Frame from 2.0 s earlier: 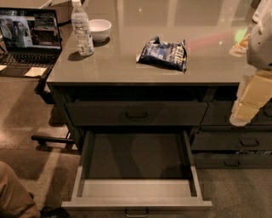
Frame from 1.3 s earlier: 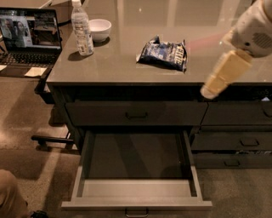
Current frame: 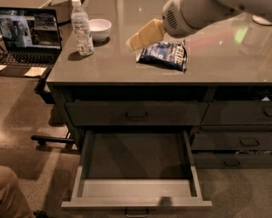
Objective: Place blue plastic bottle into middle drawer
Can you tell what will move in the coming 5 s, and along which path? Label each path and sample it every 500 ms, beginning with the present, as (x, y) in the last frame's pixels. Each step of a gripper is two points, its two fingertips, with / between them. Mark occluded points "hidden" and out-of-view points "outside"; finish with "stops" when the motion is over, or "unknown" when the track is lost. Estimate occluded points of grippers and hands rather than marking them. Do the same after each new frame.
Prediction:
robot gripper with yellow fingers: (129, 46)/(156, 24) (130, 43)/(157, 22) (124, 42)/(151, 22) (112, 41)/(139, 22) (93, 39)/(121, 23) (79, 36)/(105, 22) (77, 33)/(102, 20) (76, 32)/(100, 20) (74, 30)/(99, 19) (71, 27)/(95, 16) (66, 25)/(89, 12)

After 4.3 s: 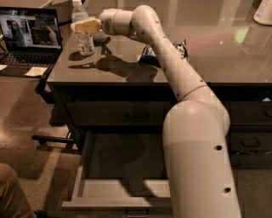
clear plastic bottle with blue label: (82, 29) (83, 29) (84, 29) (86, 27) (90, 26) (99, 30) (108, 34) (119, 43) (133, 61) (145, 81) (146, 89)
robot gripper with yellow fingers: (72, 27)/(97, 17) (68, 26)/(91, 13) (69, 25)/(85, 15) (74, 24)/(82, 18) (78, 22)/(87, 17) (87, 26)/(95, 20) (95, 31)/(103, 23) (106, 40)/(113, 31) (119, 60)/(126, 50) (130, 81)/(137, 70) (132, 90)/(138, 79)

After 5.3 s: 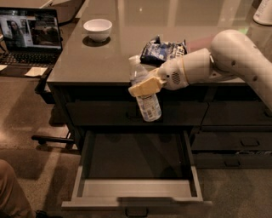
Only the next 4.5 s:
clear plastic bottle with blue label: (145, 90) (148, 113) (150, 132) (151, 148) (153, 161) (155, 168) (157, 173) (157, 177) (154, 180) (152, 183)
robot gripper with yellow fingers: (131, 92)/(137, 80) (135, 116)/(139, 104) (139, 137)/(142, 124) (141, 154)/(144, 141) (144, 168)/(147, 154) (147, 175)/(150, 161) (149, 181)/(153, 166) (150, 184)/(155, 169) (152, 189)/(157, 169) (153, 192)/(159, 169)

